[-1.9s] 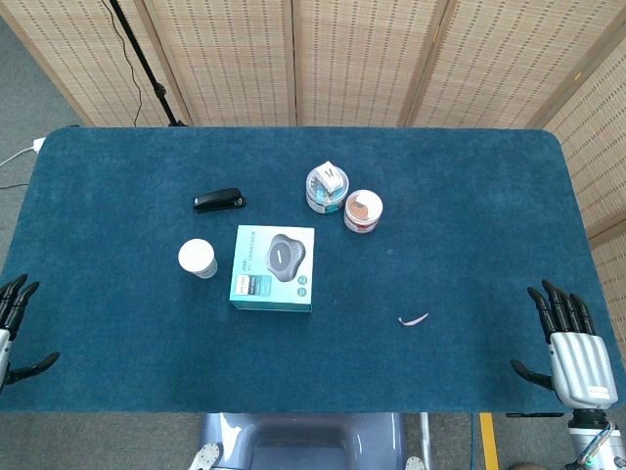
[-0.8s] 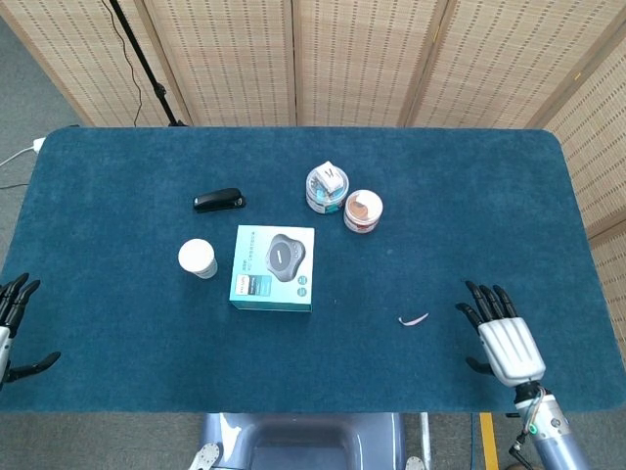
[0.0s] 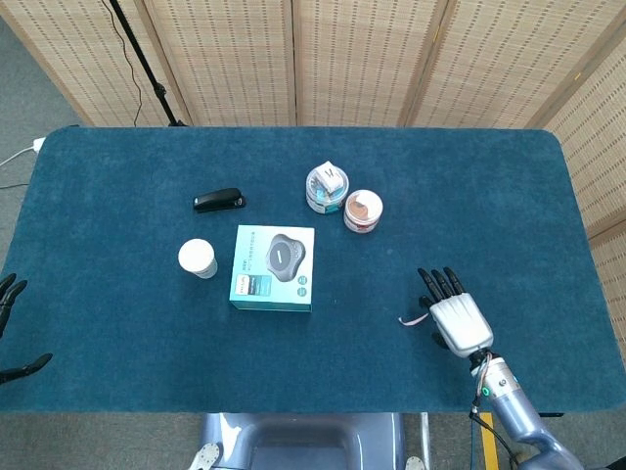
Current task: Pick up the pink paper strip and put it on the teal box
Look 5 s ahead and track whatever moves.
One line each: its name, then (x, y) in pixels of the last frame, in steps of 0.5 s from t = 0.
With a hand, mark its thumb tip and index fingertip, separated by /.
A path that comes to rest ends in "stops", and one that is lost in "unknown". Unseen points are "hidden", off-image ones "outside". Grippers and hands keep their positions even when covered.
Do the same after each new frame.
pink paper strip: (414, 322) (414, 322) (414, 322) (414, 322) (414, 322) (414, 322) (415, 321) (414, 312) (390, 294) (350, 281) (309, 276)
right robot hand: (432, 334)/(421, 303) (423, 327)/(412, 303) (419, 324)/(410, 302) (419, 323)/(409, 303) (420, 321)/(413, 306) (421, 319)/(417, 310) (422, 318)/(418, 310) (422, 310)/(417, 301) (398, 292)/(393, 283) (359, 279)/(354, 270) (318, 274)/(312, 266)

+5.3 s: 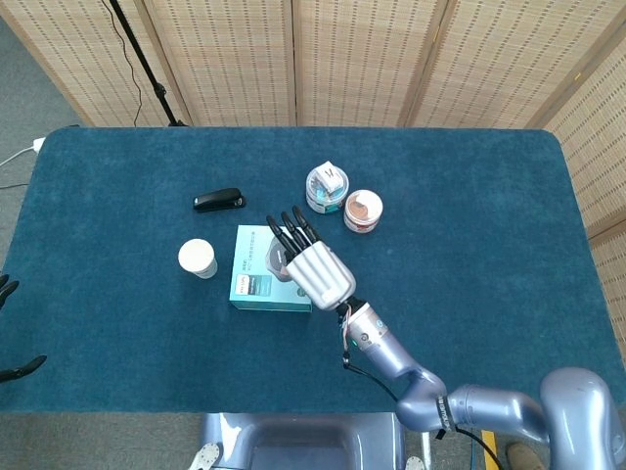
left robot hand: (46, 356)/(18, 282) (44, 357)/(17, 283) (41, 357)/(14, 282) (42, 359)/(15, 284) (46, 360)/(21, 284) (52, 360)/(28, 285) (67, 346)/(52, 270) (110, 334)/(112, 257) (166, 320)/(167, 255) (225, 319)/(221, 264) (274, 318)/(268, 269)
right robot hand: (300, 269)/(294, 261) (286, 279)/(275, 272) (285, 282)/(274, 274) (290, 280)/(272, 269) (352, 272)/(336, 239) (429, 262)/(418, 202) (488, 314)/(503, 247) (504, 329)/(530, 261) (508, 327)/(536, 259) (511, 325)/(542, 257) (516, 323)/(549, 256)

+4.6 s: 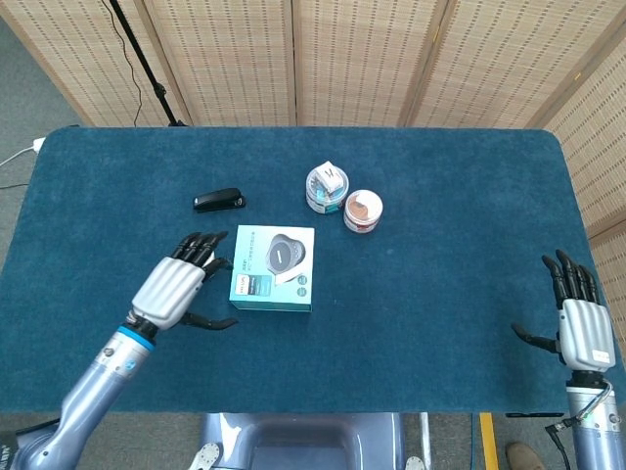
left robot hand: (237, 320)/(233, 266) (284, 317)/(277, 270) (286, 320)/(279, 274) (286, 321)/(279, 275) (287, 321)/(279, 277) (283, 320)/(275, 276) (285, 322)/(277, 278) (286, 325)/(277, 281) (279, 321)/(270, 279) (281, 325)/(273, 282) (282, 326)/(274, 283)

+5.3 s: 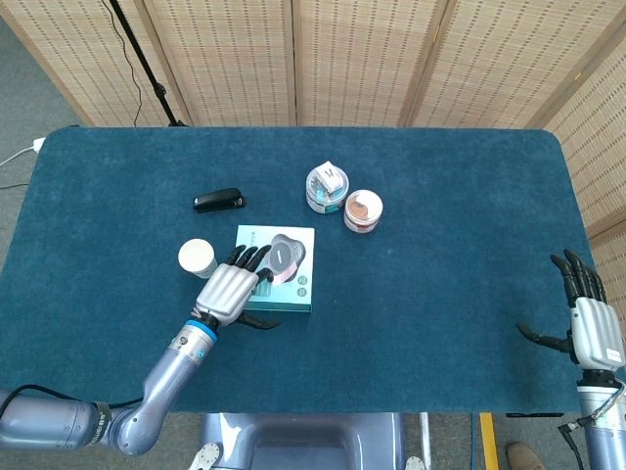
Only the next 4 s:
left robot hand: (280, 323)/(271, 280) (280, 321)/(271, 278) (283, 323)/(275, 281) (281, 321)/(273, 280) (277, 318)/(269, 276) (281, 322)/(272, 279) (288, 327)/(280, 284) (281, 322)/(273, 278) (211, 304)/(216, 229)

